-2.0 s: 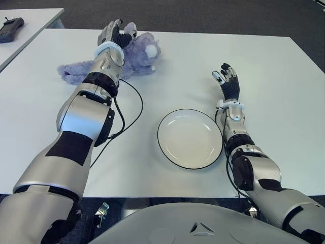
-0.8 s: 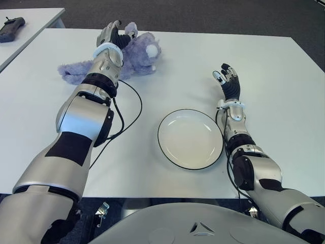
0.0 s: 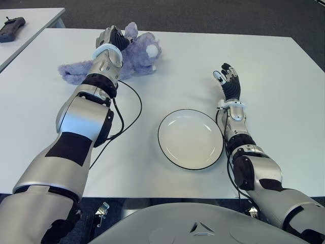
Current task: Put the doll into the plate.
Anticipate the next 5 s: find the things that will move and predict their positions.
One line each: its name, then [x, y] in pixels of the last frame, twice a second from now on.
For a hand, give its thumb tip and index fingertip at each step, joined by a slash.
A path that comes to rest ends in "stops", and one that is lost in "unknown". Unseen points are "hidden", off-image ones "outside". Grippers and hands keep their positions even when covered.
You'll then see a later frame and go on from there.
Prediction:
purple plush bunny doll: [117, 59] [117, 59] [117, 59] [117, 60] [118, 60] [123, 61] [127, 62] [132, 64] [137, 67] [143, 70] [145, 71]
left robot hand: [131, 39]/[119, 30] [130, 44]/[120, 35] [129, 48]/[120, 40] [128, 51]/[122, 44] [125, 50]/[122, 44] [131, 54]/[128, 48] [136, 58]/[134, 52] [141, 65]/[140, 59] [147, 76]/[145, 71] [153, 87]/[151, 83] [156, 95]/[154, 91]
right robot hand: [215, 72]/[224, 64] [215, 72]/[226, 64] [215, 73]/[226, 64] [215, 73]/[227, 63] [215, 73]/[229, 63] [216, 74]/[230, 63] stops

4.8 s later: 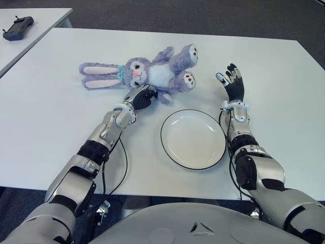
left robot hand: [156, 94]/[154, 90] [155, 96]/[153, 92] [154, 100]/[152, 96] [151, 100]/[149, 97] [141, 92]/[141, 81] [141, 70]/[133, 43] [145, 58]/[134, 30] [148, 46]/[136, 16] [152, 42]/[141, 13] [152, 50]/[143, 25] [151, 56]/[143, 33]

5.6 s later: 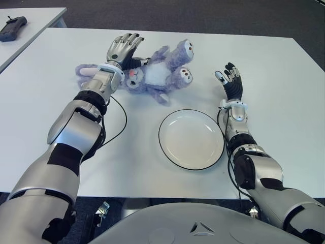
purple plush bunny doll: [142, 72] [142, 74] [142, 76] [142, 78] [141, 80] [141, 82] [140, 84] [139, 86] [139, 84] [141, 79] [142, 75]
left robot hand: [150, 60]/[144, 39] [148, 67]/[144, 47] [150, 70]/[146, 50] [150, 74]/[148, 54] [151, 78]/[149, 58] [151, 82]/[148, 62] [150, 87]/[146, 65] [147, 90]/[145, 67] [147, 88]/[145, 67] [148, 81]/[147, 65] [150, 75]/[148, 62]

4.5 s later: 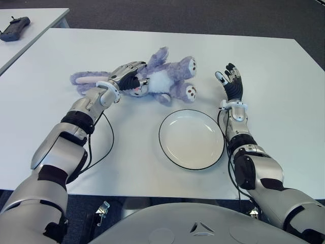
purple plush bunny doll: [141, 79] [142, 75] [142, 74] [142, 73] [141, 71] [140, 70] [140, 70] [140, 70] [139, 71] [139, 71] [136, 75]
left robot hand: [148, 81]/[147, 65] [150, 75]/[148, 62] [150, 74]/[149, 61] [151, 73]/[149, 60] [149, 71]/[147, 60] [148, 69]/[144, 62] [147, 69]/[143, 62] [147, 69]/[143, 62] [146, 69]/[142, 61] [144, 68]/[141, 61] [141, 66]/[139, 60]

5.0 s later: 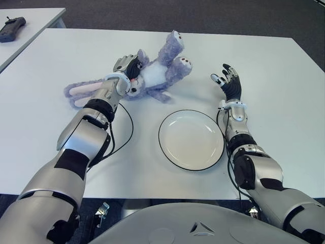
purple plush bunny doll: [136, 75] [134, 76] [134, 76] [134, 76] [135, 77] [136, 78] [135, 78] [135, 79] [135, 82] [138, 84] [139, 84]
left robot hand: [141, 66]/[139, 60] [140, 66]/[138, 60] [140, 66]/[138, 60] [140, 65]/[138, 60] [142, 67]/[138, 57] [142, 68]/[138, 56] [143, 69]/[138, 56] [143, 70]/[138, 57] [144, 72]/[140, 58] [147, 73]/[144, 58] [148, 73]/[146, 58]

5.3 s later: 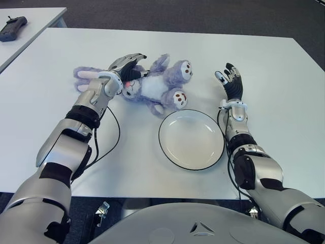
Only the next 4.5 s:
left robot hand: [149, 72]/[146, 57] [152, 72]/[149, 57] [154, 72]/[151, 57] [154, 72]/[151, 57] [153, 72]/[150, 56] [152, 70]/[148, 53] [150, 67]/[145, 50] [148, 64]/[143, 46] [146, 63]/[141, 46] [144, 68]/[140, 50]
right robot hand: [216, 72]/[227, 64] [216, 72]/[227, 64] [216, 72]/[227, 64] [216, 72]/[227, 64] [216, 72]/[227, 64] [216, 72]/[227, 64] [216, 72]/[227, 64] [217, 72]/[227, 64] [214, 71]/[230, 61] [202, 68]/[222, 51]

